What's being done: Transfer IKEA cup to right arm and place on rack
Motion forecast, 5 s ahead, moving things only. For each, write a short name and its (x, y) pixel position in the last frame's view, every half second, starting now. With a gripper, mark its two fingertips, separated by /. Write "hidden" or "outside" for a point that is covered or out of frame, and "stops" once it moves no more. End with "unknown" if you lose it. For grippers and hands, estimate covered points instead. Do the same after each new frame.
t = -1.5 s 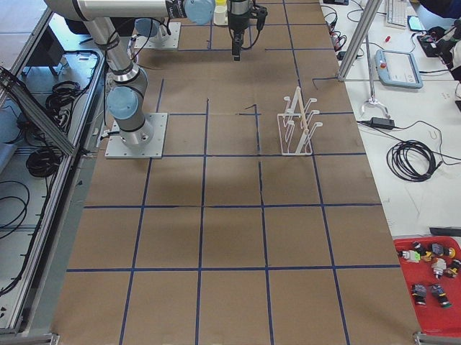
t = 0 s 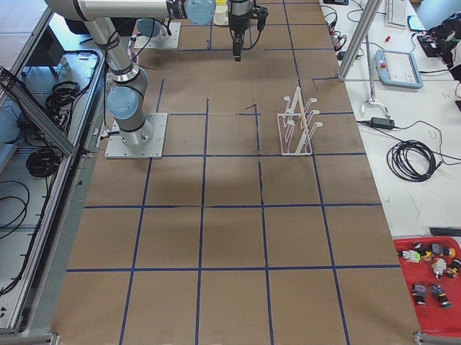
robot's left gripper: outside outside outside outside outside/(248, 1) (245, 5)/(246, 12) (243, 9)/(243, 17) (244, 11)/(244, 18) (244, 14)/(244, 16) (248, 6)/(248, 6) outside

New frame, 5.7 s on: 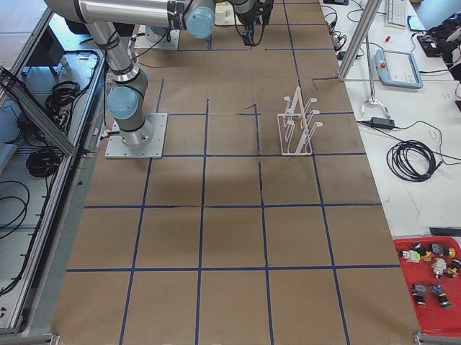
light blue cup: hidden hidden hidden (287, 1) (277, 9) (272, 14) (268, 19) (266, 22) stops
robot's left gripper: outside outside outside outside (269, 6)/(269, 6) (264, 13)/(264, 13) (259, 17)/(259, 17) stops
robot's right gripper: (258, 26)/(253, 46) (262, 17)/(256, 39) (259, 14)/(252, 35) (259, 12)/(249, 31) (260, 16)/(249, 33) (264, 17)/(254, 34) (268, 16)/(258, 34) (270, 18)/(261, 36) (271, 17)/(261, 35) stops

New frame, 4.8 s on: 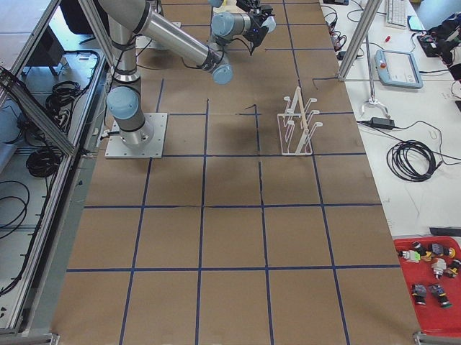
light blue cup: (267, 22) (268, 23) (268, 23) (270, 23) (273, 25) (285, 37) (298, 50) (309, 62) (317, 75) (320, 85) (316, 92)
robot's left gripper: (258, 18)/(258, 18) (259, 18)/(258, 18) (259, 17)/(259, 17) (263, 16)/(257, 16) (268, 10)/(254, 11) outside/(267, 1) outside outside outside outside outside
robot's right gripper: (273, 16)/(263, 33) (274, 18)/(265, 32) (274, 18)/(266, 30) (274, 18)/(266, 30) (279, 16)/(271, 29) (287, 21)/(282, 36) (297, 35)/(296, 51) (312, 53)/(314, 67) (322, 65)/(325, 77) (324, 78)/(328, 89) (321, 84)/(324, 95)

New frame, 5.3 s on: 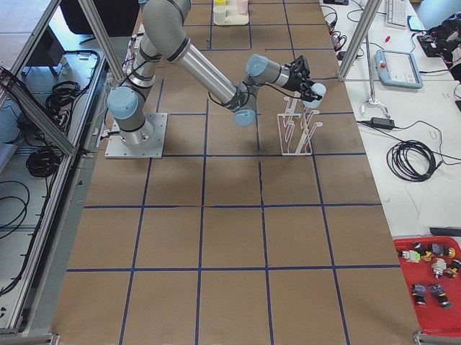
light blue cup: (314, 96) (312, 103) stops
robot's left gripper: outside outside outside/(223, 6) (222, 8)/(222, 16) (220, 10)/(220, 18) (220, 14)/(220, 18) (220, 15)/(220, 15) (226, 7)/(226, 8) outside outside outside
robot's right gripper: (318, 87)/(321, 98) (316, 84)/(319, 101) (318, 78)/(321, 95) (319, 58)/(323, 76) (310, 33)/(312, 54) (297, 22)/(295, 46) (291, 9)/(286, 31) stops

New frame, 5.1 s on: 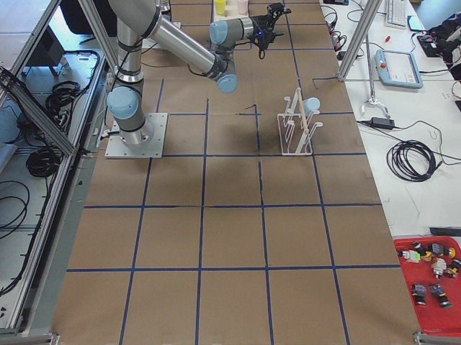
cream white cup: hidden hidden (292, 2) (280, 11) (276, 14) (274, 16) (273, 18) stops
robot's left gripper: outside outside outside (271, 12)/(271, 13) (266, 17)/(266, 17) stops
robot's right gripper: (290, 13)/(284, 32) (290, 13)/(284, 33) (290, 14)/(284, 33) (290, 14)/(283, 34) (289, 19)/(281, 38) (286, 26)/(277, 43) (282, 23)/(272, 39) (279, 19)/(269, 34) (279, 16)/(269, 32) stops

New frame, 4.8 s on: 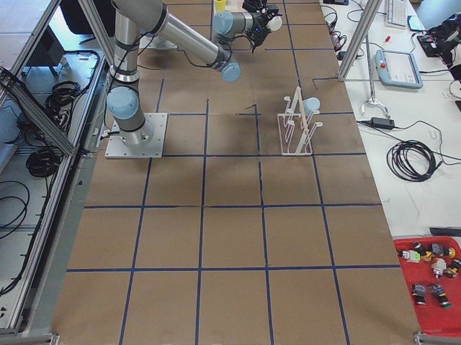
cream white cup: (273, 22) (273, 22) (273, 22) (273, 22) (274, 22) (281, 27) (293, 38) (304, 56) (312, 76) (319, 96) (326, 115)
robot's left gripper: (264, 19)/(264, 19) (264, 18)/(264, 18) (264, 18)/(263, 18) (268, 16)/(259, 18) (272, 10)/(257, 13) outside/(265, 1) outside/(274, 2) outside outside outside outside
robot's right gripper: (281, 16)/(271, 31) (281, 16)/(272, 30) (281, 16)/(273, 28) (281, 16)/(273, 28) (281, 15)/(273, 27) (285, 17)/(278, 29) (299, 29)/(295, 44) (310, 48)/(310, 63) (319, 71)/(321, 86) (330, 96)/(333, 109) (331, 106)/(334, 118)

